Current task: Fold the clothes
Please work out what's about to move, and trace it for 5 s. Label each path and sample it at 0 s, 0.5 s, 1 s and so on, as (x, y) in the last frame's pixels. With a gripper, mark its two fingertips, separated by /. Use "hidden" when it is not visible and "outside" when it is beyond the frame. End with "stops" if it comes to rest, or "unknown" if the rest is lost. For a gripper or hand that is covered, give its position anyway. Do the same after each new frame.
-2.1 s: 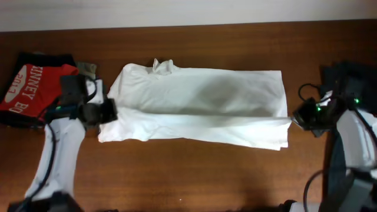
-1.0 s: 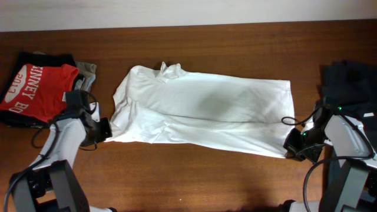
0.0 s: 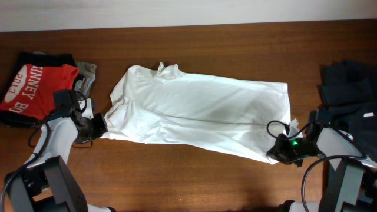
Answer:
white T-shirt with green print: (196, 113) (190, 117) (187, 119) (187, 119) (187, 119) (188, 119) (188, 120) (193, 120) stops
robot's left gripper: (103, 130)/(103, 130) (92, 137)/(92, 137) (92, 124)/(106, 119) (135, 131)/(148, 134) (134, 150)/(146, 153) (132, 123)/(134, 124) (122, 125)/(140, 131) (125, 131)/(144, 135) (131, 145)/(132, 145) (135, 104)/(135, 104) (138, 127)/(146, 128)
robot's right gripper: (267, 154)/(269, 155) (285, 146)/(291, 149) (269, 133)/(278, 138) (266, 137)/(272, 140) (270, 129)/(280, 134) (270, 129)/(280, 134) (260, 164)/(263, 166) (280, 153)/(292, 160) (281, 151)/(292, 157) stops

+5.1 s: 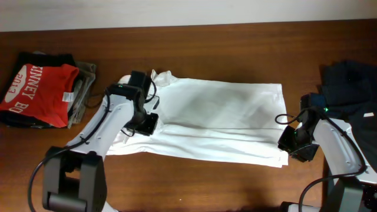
robot's left gripper: (142, 131)/(149, 133) (136, 127)/(146, 129) (149, 109)/(149, 109) (138, 101)/(157, 107) (112, 149)/(129, 146) (106, 138)/(106, 138) (97, 119)/(113, 116) (106, 115)/(123, 114) (125, 95)/(145, 99) (157, 80)/(157, 80) (145, 56)/(145, 56)
robot's right gripper: (281, 150)/(292, 156) (282, 150)/(292, 157) (281, 150)/(292, 156) (281, 150)/(292, 156) (273, 158)/(285, 166) (272, 160)/(280, 166) (281, 132)/(294, 140) (262, 160)/(267, 165) (293, 131)/(302, 139) (289, 122)/(299, 131) (294, 108)/(305, 117)

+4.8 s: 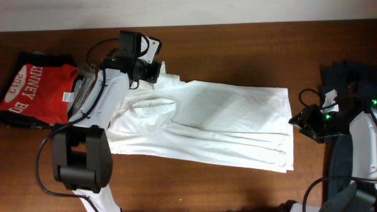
white T-shirt with green print: (199, 123) (197, 122) (197, 122) (195, 130) (194, 137) (194, 137) (194, 137) (192, 137) stops
robot's left gripper: (155, 68)/(155, 68) (142, 55)/(142, 55) (142, 58)/(142, 58) (131, 98)/(131, 98) (124, 91)/(138, 93) (146, 105)/(146, 105) (137, 84)/(150, 88) (138, 96)/(138, 96) (123, 97)/(123, 97) (114, 99)/(126, 100) (107, 98)/(126, 100)
robot's right gripper: (290, 122)/(299, 130) (289, 90)/(300, 98) (276, 94)/(277, 95) (292, 126)/(292, 127) (290, 131)/(304, 139) (286, 128)/(298, 136) (288, 129)/(300, 137) (288, 129)/(300, 137) (275, 134)/(279, 136) (281, 135)/(296, 143) (273, 146)/(290, 159)

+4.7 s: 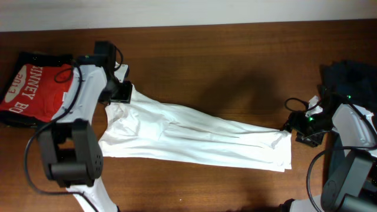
white T-shirt with green print: (188, 137) (193, 135) (197, 132) (200, 131) (200, 131) (200, 131) (200, 131) (201, 131) (199, 130) (184, 126) (181, 125)
robot's left gripper: (114, 100)/(130, 101) (107, 94)/(127, 96) (106, 94)/(126, 95) (114, 113)/(137, 113) (117, 120)/(140, 119) (117, 119)/(140, 119) (117, 118)/(140, 118) (130, 120)/(151, 119) (163, 134)/(163, 134) (178, 108)/(182, 109) (150, 91)/(173, 97)
robot's right gripper: (281, 130)/(296, 139) (268, 151)/(269, 153) (273, 121)/(274, 121) (226, 125)/(239, 126) (225, 122)/(239, 124) (225, 122)/(239, 124) (225, 122)/(239, 124) (226, 121)/(240, 122) (237, 117)/(253, 118) (261, 112)/(278, 117) (259, 113)/(276, 117)

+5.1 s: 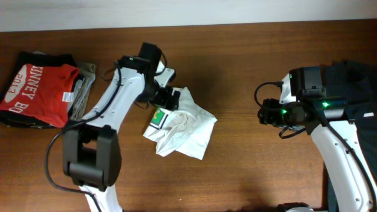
white T-shirt with green print: (181, 125) (182, 127) (184, 127) (189, 128) (191, 127) (191, 127) (203, 129) (222, 131) (231, 131) (66, 57) (42, 88)
robot's left gripper: (154, 99)/(177, 105) (209, 122)/(216, 126) (202, 116)/(202, 116) (200, 102)/(201, 103) (209, 117)/(217, 122) (164, 111)/(166, 111) (143, 103)/(163, 108) (183, 144)/(205, 137) (206, 134)/(206, 134) (64, 51)/(64, 51) outside
robot's right gripper: (259, 114)/(276, 118) (259, 114)/(276, 118) (258, 114)/(275, 118) (257, 113)/(275, 118) (254, 115)/(274, 120) (225, 103)/(229, 102) (234, 134)/(235, 134) (243, 121)/(244, 122) (244, 122)/(244, 123) (252, 116)/(254, 117) (253, 123)/(256, 124)

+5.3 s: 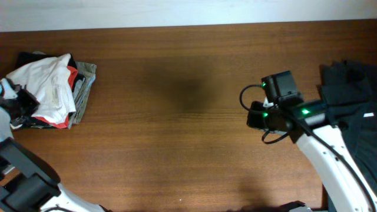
robot's left gripper: (38, 104)/(39, 103) (87, 83)/(127, 95) (85, 86)/(125, 97) (84, 86)/(125, 98) (84, 86)/(125, 98) (80, 87)/(121, 97) (76, 129)/(117, 133) (99, 132)/(132, 136) stops
robot's right gripper: (253, 117)/(257, 118) (269, 126)/(307, 117) (300, 125)/(347, 119) (272, 127)/(306, 125) (262, 129)/(293, 126) stops

